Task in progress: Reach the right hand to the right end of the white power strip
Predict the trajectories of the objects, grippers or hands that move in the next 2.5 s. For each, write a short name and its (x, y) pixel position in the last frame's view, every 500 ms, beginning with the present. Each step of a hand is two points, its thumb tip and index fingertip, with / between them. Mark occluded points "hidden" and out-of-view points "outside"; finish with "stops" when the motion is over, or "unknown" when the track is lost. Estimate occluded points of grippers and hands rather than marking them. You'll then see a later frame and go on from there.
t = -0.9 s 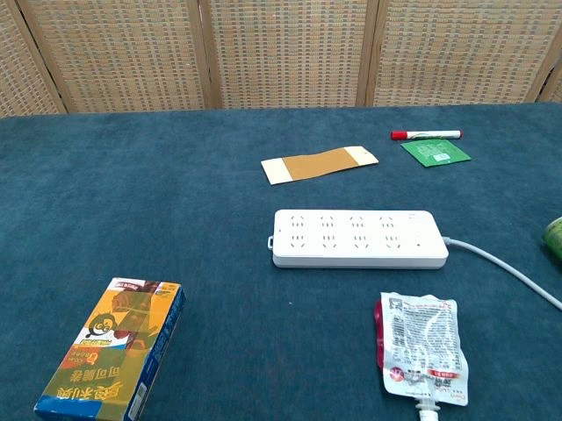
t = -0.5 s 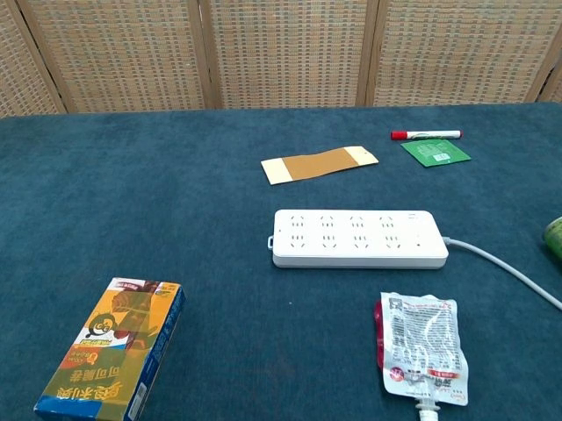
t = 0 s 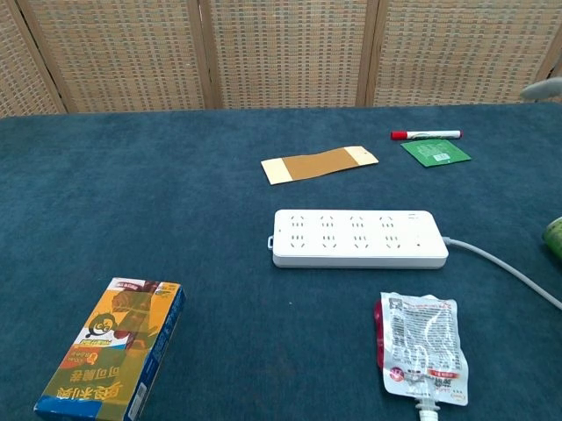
five-fingered robot hand: (560, 123)/(522, 95) (479, 199)/(433, 193) (465, 228)/(425, 224) (455, 235)/(415, 233) (449, 227)/(410, 225) (441, 193)/(400, 188)

